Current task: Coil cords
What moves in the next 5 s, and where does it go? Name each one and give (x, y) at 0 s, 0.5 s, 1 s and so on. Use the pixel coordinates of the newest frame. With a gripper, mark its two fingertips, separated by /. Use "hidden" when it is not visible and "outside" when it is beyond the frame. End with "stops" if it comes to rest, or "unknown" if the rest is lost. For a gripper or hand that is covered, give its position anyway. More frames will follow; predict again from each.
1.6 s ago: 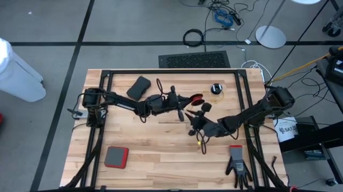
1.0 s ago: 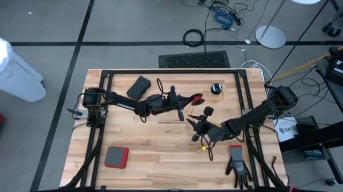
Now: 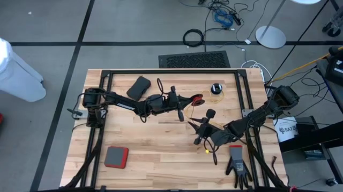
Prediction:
robot's right gripper: (189, 121)/(190, 118) (191, 119)/(191, 118) (190, 118)/(190, 118) (184, 114)/(184, 114) (181, 109)/(181, 109) (181, 107)/(181, 107) (181, 108)/(181, 108) (182, 113)/(182, 112) (186, 120)/(187, 116) (188, 118)/(190, 116) (189, 111)/(189, 111)

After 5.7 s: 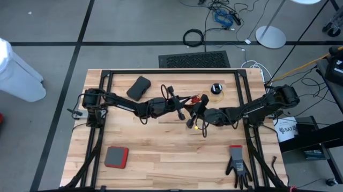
spool of red wire: (196, 99) (196, 99) (195, 101) (194, 103) (193, 105) (192, 110) (189, 112) stops
robot's left gripper: (191, 97)/(191, 97) (191, 97)/(191, 97) (191, 98)/(191, 98) (190, 99)/(190, 99) (190, 101)/(190, 101) (189, 107)/(189, 107) (187, 108)/(187, 108) stops
robot's right gripper: (183, 105)/(183, 105) (185, 104)/(185, 104) (184, 109)/(184, 109) (184, 120)/(185, 117) (191, 124)/(193, 121) (197, 120)/(198, 118) (199, 120)/(199, 120) (194, 123)/(196, 120) (186, 121)/(187, 118) (185, 118)/(187, 115) (186, 115)/(186, 115)

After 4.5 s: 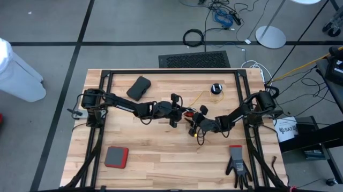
spool of red wire: (189, 113) (190, 113) (188, 114) (186, 113) (188, 106) (190, 99) (192, 97) (192, 99) (193, 100) (194, 101) (195, 103)
robot's left gripper: (187, 109)/(187, 109) (188, 110)/(188, 110) (187, 110)/(187, 111) (182, 108)/(181, 108) (183, 103)/(183, 103) (186, 93)/(186, 94) (189, 92)/(189, 92) (188, 96)/(188, 96) (189, 99)/(189, 100) (191, 99)/(191, 100) (192, 101)/(192, 101)
robot's right gripper: (185, 118)/(187, 115) (186, 115)/(186, 115) (192, 114)/(192, 114) (193, 113)/(193, 113) (189, 114)/(189, 114) (189, 107)/(189, 107) (187, 103)/(187, 103) (186, 105)/(187, 105) (187, 108)/(187, 107) (186, 112)/(187, 111) (186, 115)/(186, 114)

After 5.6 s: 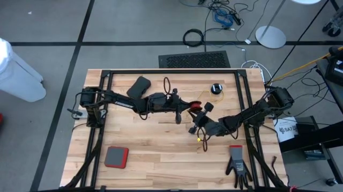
spool of red wire: (196, 106) (188, 111) (182, 114) (178, 114) (178, 114) (178, 114) (178, 115) (176, 115) (175, 116) (177, 108) (183, 100)
robot's left gripper: (193, 104)/(193, 104) (183, 111)/(183, 111) (179, 112)/(179, 112) (175, 111)/(175, 111) (174, 110)/(174, 111) (175, 111)/(175, 111) (175, 111)/(175, 111) (174, 112)/(174, 112) (172, 112)/(172, 112) (172, 104)/(172, 104) (180, 97)/(180, 97)
robot's right gripper: (188, 110)/(188, 110) (191, 111)/(191, 111) (191, 113)/(191, 113) (192, 114)/(192, 113) (195, 115)/(195, 114) (194, 112)/(196, 110) (192, 110)/(194, 107) (191, 111)/(192, 110) (191, 111)/(191, 111) (188, 111)/(188, 111) (182, 106)/(182, 106)

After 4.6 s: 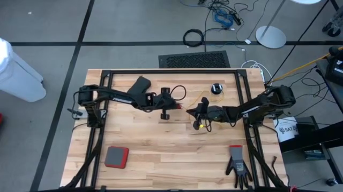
spool of red wire: (177, 106) (184, 100) (191, 95) (188, 101) (183, 106) (180, 107) (178, 105) (175, 104) (174, 104) (174, 105) (177, 105)
robot's left gripper: (173, 102)/(173, 103) (182, 96)/(182, 96) (188, 94)/(188, 94) (186, 102)/(186, 102) (180, 108)/(180, 108) (177, 107)/(177, 107) (175, 102)/(175, 103) (171, 102)/(171, 102) (170, 97)/(170, 97) (168, 96)/(166, 99) (165, 95)/(164, 99)
robot's right gripper: (187, 111)/(187, 111) (183, 105)/(183, 105) (185, 100)/(185, 100) (188, 104)/(188, 104) (190, 105)/(190, 104) (189, 107)/(189, 106) (188, 107)/(188, 107) (187, 107)/(188, 107) (187, 108)/(187, 107) (187, 110)/(188, 109) (197, 111)/(198, 110)

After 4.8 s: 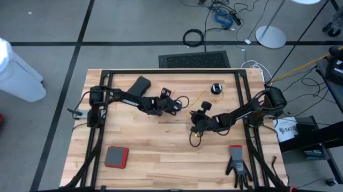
robot's left gripper: (168, 96)/(166, 100) (168, 93)/(167, 98) (183, 99)/(183, 104) (191, 91)/(192, 97) (190, 82)/(191, 87) (189, 79)/(190, 84) (190, 80)/(191, 86) (190, 87)/(192, 92) (190, 98)/(190, 103) (189, 103)/(190, 108) (188, 105)/(188, 110)
robot's right gripper: (191, 112)/(191, 111) (207, 107)/(208, 106) (211, 105)/(212, 103) (205, 112)/(206, 110) (190, 101)/(191, 101) (190, 100)/(190, 100) (190, 100)/(190, 101) (190, 100)/(190, 101) (190, 100)/(190, 101) (192, 103)/(193, 102) (192, 101)/(194, 100)

